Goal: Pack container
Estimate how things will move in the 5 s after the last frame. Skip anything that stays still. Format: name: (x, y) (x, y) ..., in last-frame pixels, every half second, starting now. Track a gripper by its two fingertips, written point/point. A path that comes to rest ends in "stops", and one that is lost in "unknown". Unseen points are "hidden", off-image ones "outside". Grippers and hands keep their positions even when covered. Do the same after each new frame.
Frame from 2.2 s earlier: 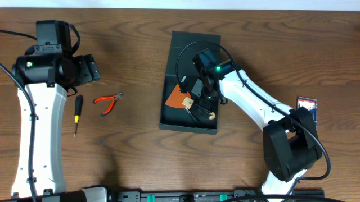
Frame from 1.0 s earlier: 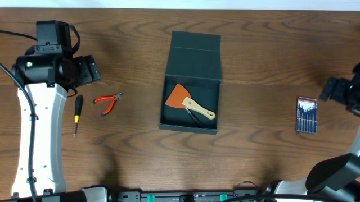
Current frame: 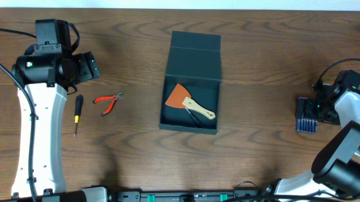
blue precision screwdriver set case: (307, 115) (307, 115) (307, 115) (305, 115) (303, 116) (303, 116) (299, 105) (273, 79) (204, 75) (194, 90) (196, 99)
robot's right gripper: (297, 114)/(324, 119) (294, 113)/(321, 117) (292, 113)/(318, 116) (290, 114)/(316, 117) (293, 116)/(312, 119) (294, 116)/(312, 118) (292, 115)/(310, 120) (265, 70)/(284, 67) (195, 84)/(204, 66) (192, 102)/(197, 85) (196, 116)/(200, 101)

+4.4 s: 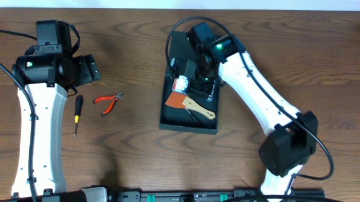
blue precision screwdriver set case: (194, 88) (196, 97) (197, 106) stops
robot's left gripper: (57, 80)/(90, 71) (57, 80)/(90, 71) (57, 80)/(90, 71) (56, 80)/(91, 77) (81, 84)/(109, 93) (102, 101)/(124, 112) (105, 99)/(130, 114) (101, 101)/(126, 116) (97, 103)/(120, 115) (103, 106)/(125, 116) (104, 109)/(126, 118)
robot's right gripper: (192, 98)/(196, 80) (196, 115)/(200, 100) (195, 119)/(201, 97) (190, 82)/(204, 59) (256, 39)/(290, 34) (290, 45)/(325, 49) (287, 56)/(320, 60) (285, 60)/(318, 64) (285, 60)/(318, 64) (285, 61)/(317, 65) (285, 63)/(317, 66)

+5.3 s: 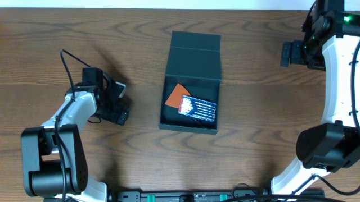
robot's left gripper: (104, 108)/(126, 118) (107, 110)/(122, 116) (110, 110)/(119, 114) (113, 111)/(116, 112) (114, 114)/(114, 114) (129, 98)/(129, 99) (179, 109)/(179, 110) (185, 100)/(185, 101) (175, 93)/(180, 109) (168, 95)/(179, 118) (101, 68)/(128, 87)
robot's right gripper: (285, 63)/(317, 67) (284, 66)/(317, 70) (284, 67)/(317, 71) (284, 68)/(317, 72) (284, 68)/(317, 72) (284, 69)/(317, 72) stops

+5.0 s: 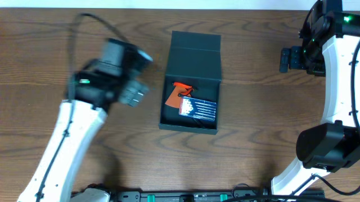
robot's left gripper: (101, 68)/(128, 87) (32, 82)/(68, 83) (50, 92)/(81, 91) (63, 100)/(90, 99) (67, 105)/(92, 106) (69, 106)/(93, 108) (72, 105)/(90, 108) (76, 106)/(87, 107) (78, 106)/(84, 107) (79, 106)/(80, 106) (83, 107)/(84, 107)

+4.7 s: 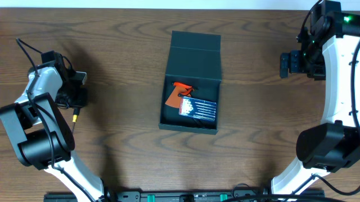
black and yellow screwdriver: (76, 113) hidden hidden hidden (188, 120) (190, 123) (191, 125) (191, 125) (191, 125) (192, 124) (193, 121)
robot's left gripper: (79, 106)/(80, 106) (88, 88)/(89, 88) (176, 93)/(177, 94) (192, 107)/(192, 108) (191, 102)/(191, 118) (180, 97)/(184, 113) (125, 63)/(139, 70) (139, 59)/(139, 59) (147, 61)/(147, 61) stops
robot's right gripper: (282, 76)/(315, 78) (282, 77)/(315, 80) (281, 77)/(313, 80) (279, 76)/(311, 79) (279, 76)/(311, 79) (273, 75)/(301, 79) (248, 63)/(248, 63) (230, 70)/(230, 70) (224, 76)/(224, 76) (215, 67)/(215, 67) (211, 62)/(211, 62)

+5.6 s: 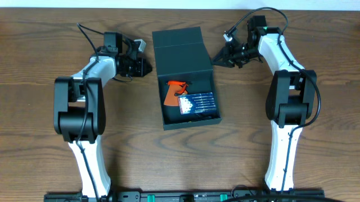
dark box with hinged lid: (186, 79) (186, 79) (186, 75) (189, 75) (191, 80) (191, 97) (191, 104) stops
robot's left gripper: (151, 68)/(152, 68) (161, 68)/(162, 68) (165, 69)/(165, 69) (164, 56)/(164, 56) (163, 64)/(164, 64) (146, 74)/(147, 74) (124, 77)/(125, 77) (120, 82)/(120, 82) (117, 82)/(118, 82) (117, 82)/(118, 83) (98, 77)/(126, 85)
robot's right gripper: (211, 62)/(212, 63) (211, 61)/(211, 62) (209, 61)/(210, 61) (209, 65)/(209, 65) (213, 71)/(213, 71) (228, 75)/(228, 75) (250, 48)/(250, 48) (220, 65)/(220, 65) (202, 94)/(202, 94) (201, 104)/(202, 103) (207, 74)/(231, 66)

